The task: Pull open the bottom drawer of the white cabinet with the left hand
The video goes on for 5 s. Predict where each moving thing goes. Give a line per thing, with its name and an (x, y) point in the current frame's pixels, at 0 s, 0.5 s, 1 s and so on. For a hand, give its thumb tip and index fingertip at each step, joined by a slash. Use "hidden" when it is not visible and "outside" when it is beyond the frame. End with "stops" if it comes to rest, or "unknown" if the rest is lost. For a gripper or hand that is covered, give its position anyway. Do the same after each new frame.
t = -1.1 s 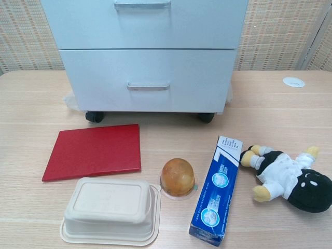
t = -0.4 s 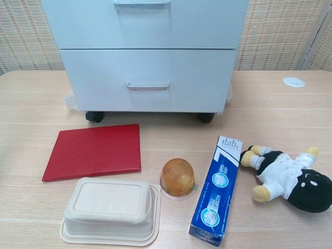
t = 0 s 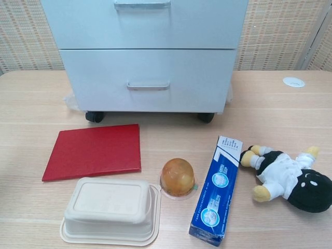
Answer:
white cabinet drawer with handle: (149, 80) (149, 80) (149, 80) (149, 80) (149, 80) (149, 81) (148, 85) (147, 90) (145, 96) (145, 100) (144, 101)
left robot hand: outside (69, 67)/(93, 58) (108, 80)/(131, 62) (119, 91)/(139, 77) (123, 97)/(140, 85) (121, 100)/(138, 89) (114, 107)/(132, 96) (108, 113)/(127, 104) (107, 120)/(125, 113) (105, 128)/(126, 121) (94, 125)/(118, 118)

